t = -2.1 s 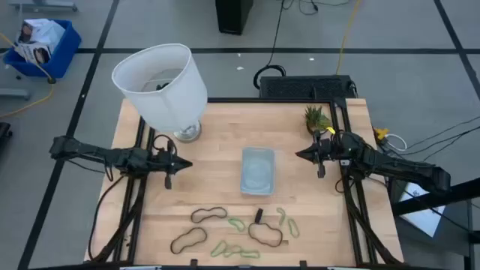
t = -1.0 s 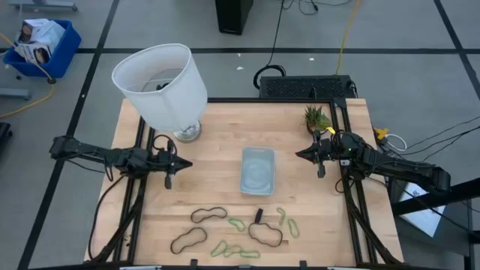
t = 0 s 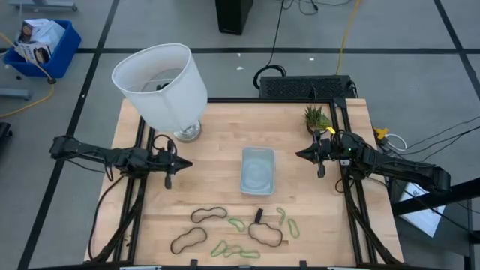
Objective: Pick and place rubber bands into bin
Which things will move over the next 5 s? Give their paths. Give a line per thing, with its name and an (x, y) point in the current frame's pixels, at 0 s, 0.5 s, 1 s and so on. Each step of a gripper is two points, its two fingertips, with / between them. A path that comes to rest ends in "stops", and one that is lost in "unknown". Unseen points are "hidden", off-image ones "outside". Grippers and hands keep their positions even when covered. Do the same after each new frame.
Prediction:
robot's left gripper: (192, 163)/(192, 165) (192, 163)/(192, 165) (192, 163)/(192, 165) (192, 163)/(192, 165) (192, 163)/(192, 165) (192, 163)/(192, 165) (192, 160)/(192, 161) (191, 158)/(191, 159) (190, 156)/(190, 157) (189, 154)/(189, 155) (185, 141)/(186, 143)
robot's right gripper: (296, 155)/(296, 155) (296, 155)/(296, 155) (296, 155)/(296, 155) (296, 155)/(296, 155) (296, 155)/(296, 155) (296, 155)/(296, 155) (297, 152)/(297, 152) (297, 158)/(297, 158) (298, 194)/(297, 191) (272, 209)/(272, 202) (269, 238)/(267, 230)

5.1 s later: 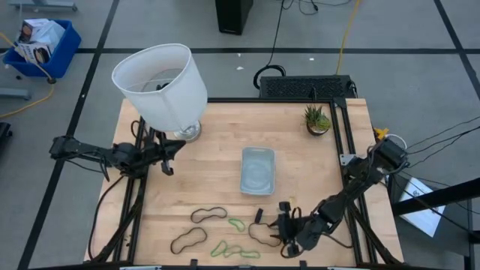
black rubber band: (265, 235) (265, 235) (265, 235) (264, 213) (256, 184) (256, 175) stops
robot's right gripper: (268, 235)/(267, 227) (268, 232)/(267, 224) (268, 226)/(268, 225) (260, 215)/(260, 215) (255, 168)/(255, 168) (252, 161)/(252, 161) (252, 164)/(252, 163) (252, 165)/(255, 158) (270, 173)/(270, 172) (278, 197)/(278, 197) (279, 208)/(279, 208)

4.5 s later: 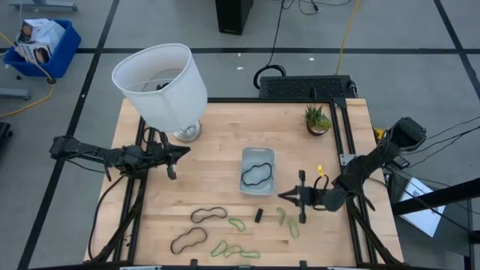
black rubber band: (209, 214) (209, 214) (209, 214) (209, 214) (209, 214) (209, 214) (209, 214) (209, 214) (209, 214) (209, 206) (209, 195)
robot's left gripper: (190, 148)/(191, 150) (191, 149)/(191, 150) (191, 149)/(191, 151) (192, 154)/(192, 155) (192, 154)/(192, 155) (192, 154)/(192, 155) (194, 171)/(194, 171) (204, 192)/(204, 192) (207, 203)/(207, 211) (206, 205)/(206, 211) (213, 200)/(213, 201)
robot's right gripper: (278, 197)/(278, 197) (279, 208)/(279, 208) (277, 209)/(277, 209) (282, 201)/(282, 201) (284, 182)/(284, 182) (294, 169)/(294, 169) (299, 171)/(299, 171) stops

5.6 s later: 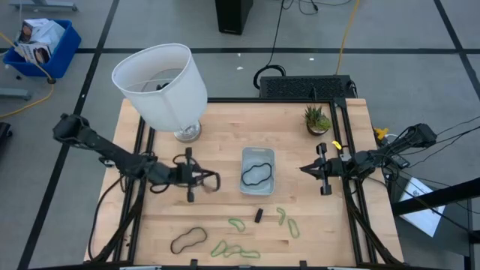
black rubber band: (210, 181) (241, 178) (250, 176) (257, 176) stops
robot's left gripper: (215, 173)/(215, 173) (245, 164)/(245, 164) (259, 167)/(259, 167) (259, 163)/(258, 173) (228, 165)/(228, 169) (208, 166)/(208, 167) (200, 175)/(200, 175) (197, 197)/(197, 197) (204, 230)/(203, 230) (203, 240)/(202, 245) (197, 222)/(196, 235)

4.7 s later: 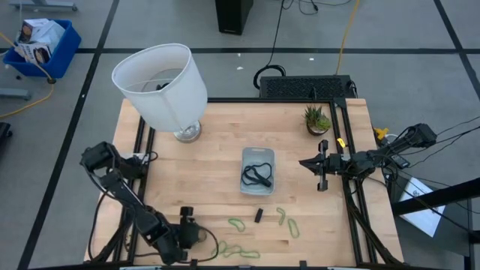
black rubber band: (188, 240) (188, 240) (189, 239) (192, 214) (196, 192) (205, 183) (231, 181) (251, 179) (261, 177) stops
robot's left gripper: (201, 227)/(200, 238) (195, 220)/(195, 232) (195, 227)/(195, 229) (198, 199)/(198, 200) (201, 186)/(201, 186) (206, 172)/(206, 172) (236, 172)/(236, 172) (265, 169)/(265, 169) (265, 164)/(264, 171) (248, 158)/(246, 167) (214, 161)/(214, 161)

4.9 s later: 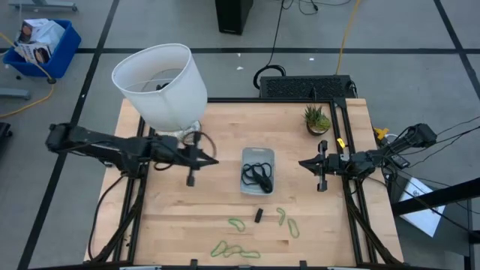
robot's left gripper: (219, 162)/(218, 162) (200, 161)/(200, 161) (197, 165)/(197, 165) stops
robot's right gripper: (299, 163)/(299, 163) (299, 163)/(299, 163) (298, 164)/(298, 164) (296, 171)/(296, 171) (285, 195)/(285, 195) (288, 212)/(288, 212) (294, 222)/(296, 214) (290, 228)/(292, 217) (294, 221)/(295, 217) (290, 223)/(290, 223) (287, 226)/(287, 226)

